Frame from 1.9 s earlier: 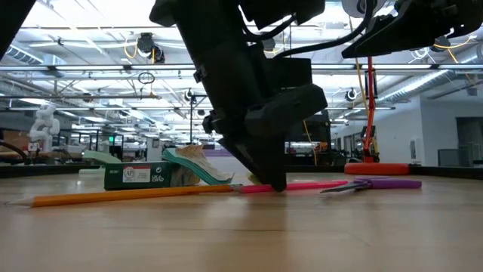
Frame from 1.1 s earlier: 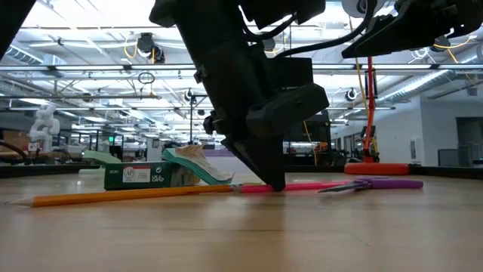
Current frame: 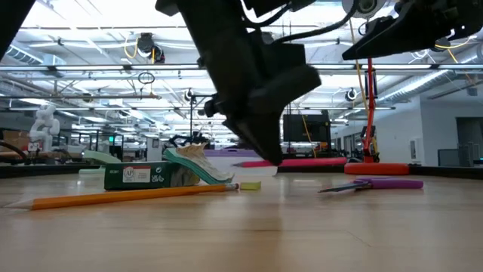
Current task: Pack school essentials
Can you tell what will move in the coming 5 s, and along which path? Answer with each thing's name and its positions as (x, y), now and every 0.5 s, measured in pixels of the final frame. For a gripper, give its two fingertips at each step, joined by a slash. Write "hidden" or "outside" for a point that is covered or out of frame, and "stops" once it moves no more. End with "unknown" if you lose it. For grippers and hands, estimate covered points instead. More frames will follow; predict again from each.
pink pen: (291, 162) (292, 115) (288, 61) (295, 41) (298, 38) (297, 38) (299, 37) (305, 31) (312, 24) stops
robot's left gripper: (273, 161)/(276, 161) (274, 116)/(276, 116) (270, 58)/(272, 57) (275, 47)/(277, 46) (281, 42)/(283, 41) (282, 42)/(283, 41) (280, 41)/(286, 38) (261, 6)/outside (260, 25)/(269, 16) (266, 15)/outside (287, 32)/(296, 19)
robot's right gripper: (357, 51)/(346, 55) (358, 54)/(346, 57) (351, 24)/(341, 29) (348, 25)/(335, 33) (341, 28)/(333, 34) (338, 30)/(336, 31) (338, 30)/(337, 30) (352, 19)/(352, 19) (357, 14)/(356, 15) (356, 15)/(355, 16) (352, 16)/(351, 17)

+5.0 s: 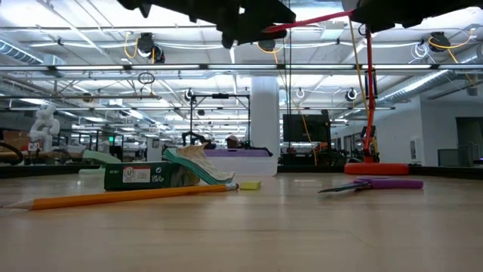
pink pen: (313, 20) (312, 19) (311, 18) (302, 21) (280, 22) (256, 37) (243, 75) (242, 112) (241, 141) (235, 156) hidden
robot's left gripper: (287, 32)/(296, 19) (293, 33)/(298, 26) (295, 30)/(296, 28) (289, 30)/(290, 29) (262, 18)/(263, 17) (247, 46)/(247, 45) (228, 74)/(229, 74) (225, 112)/(226, 112) (223, 140)/(224, 140) (219, 155)/(220, 155) (220, 153)/(221, 154)
robot's right gripper: (352, 16)/(351, 17) (351, 15)/(350, 15) (351, 14)/(350, 15) (352, 11)/(344, 18) (359, 22)/(349, 32) stops

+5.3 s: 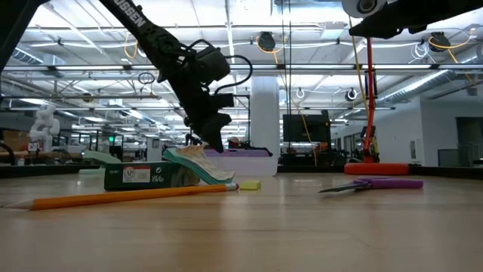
purple-handled scissors: (374, 184) (374, 184) (374, 184) (374, 184) (374, 184) (374, 184) (374, 184) (371, 184) (363, 182) (349, 169) (324, 134)
robot's left gripper: (221, 151)/(222, 152) (238, 114)/(240, 114) (247, 79)/(248, 78) (214, 108)/(215, 108) (194, 94)/(195, 92) (189, 65)/(190, 63) (195, 58)/(195, 55) (195, 58)/(195, 55) (195, 58)/(195, 55) (196, 57)/(196, 53) (211, 58)/(212, 54)
robot's right gripper: (361, 24)/(351, 32) (361, 25)/(351, 34) (358, 33)/(348, 45) (351, 34)/(339, 48) (367, 76)/(354, 88) (423, 115)/(399, 121) (415, 158)/(394, 157) (418, 173)/(407, 172) (414, 179)/(414, 179) (396, 163)/(396, 163) (373, 130)/(372, 130)

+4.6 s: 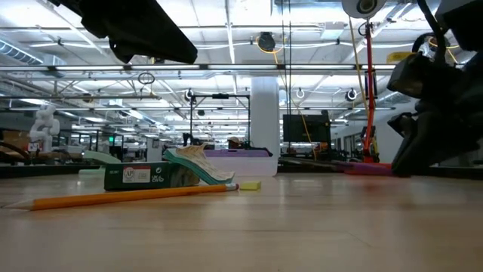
purple-handled scissors: (346, 166) (318, 125) (304, 117) (296, 97) (289, 88) (285, 86) stops
robot's left gripper: (196, 57)/(197, 53) (211, 59)/(213, 56) (221, 51)/(224, 44) (242, 45)/(247, 48) (250, 69)/(259, 75) (245, 77)/(256, 80) (249, 80)/(260, 81) (253, 79)/(259, 80) stops
robot's right gripper: (393, 159)/(393, 159) (368, 123)/(367, 124) (354, 109)/(354, 109) (336, 91)/(336, 91) (324, 83)/(324, 83) (315, 87)/(315, 87) stops

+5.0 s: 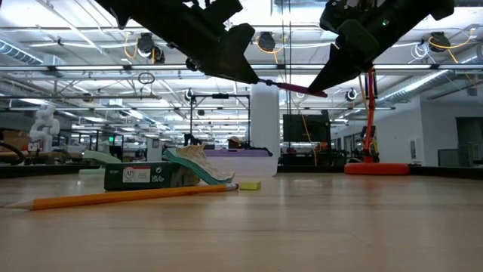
purple-handled scissors: (281, 85) (281, 85) (281, 85) (281, 86) (280, 87) (279, 88) (278, 89) (272, 94) (258, 106) (243, 120) (240, 133)
robot's left gripper: (253, 80)/(258, 81) (253, 80)/(258, 81) (255, 81)/(258, 81) (254, 81)/(258, 81) (254, 81)/(258, 81) (254, 81)/(258, 81) (254, 81)/(258, 81) (252, 89)/(256, 90) (234, 89)/(236, 90) (218, 109)/(220, 109) (216, 127)/(218, 127)
robot's right gripper: (314, 88)/(314, 88) (314, 88)/(314, 88) (314, 88)/(314, 88) (313, 88)/(314, 88) (313, 87)/(314, 88) (313, 86)/(314, 89) (323, 62)/(324, 69) (353, 36)/(349, 47) (359, 34)/(353, 46) stops

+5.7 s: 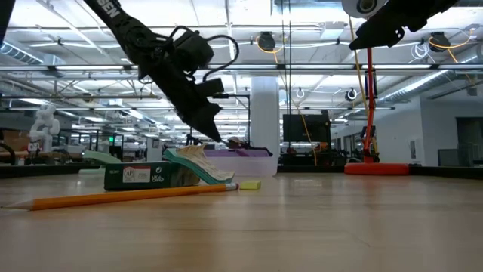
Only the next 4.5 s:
robot's left gripper: (218, 139)/(220, 140) (217, 149)/(219, 150) (215, 149)/(219, 151) (220, 135)/(226, 137) (223, 89)/(229, 89) (199, 42)/(203, 33) (157, 37)/(154, 21) (134, 114)/(128, 108) (124, 176)/(122, 178) (116, 192)/(113, 196)

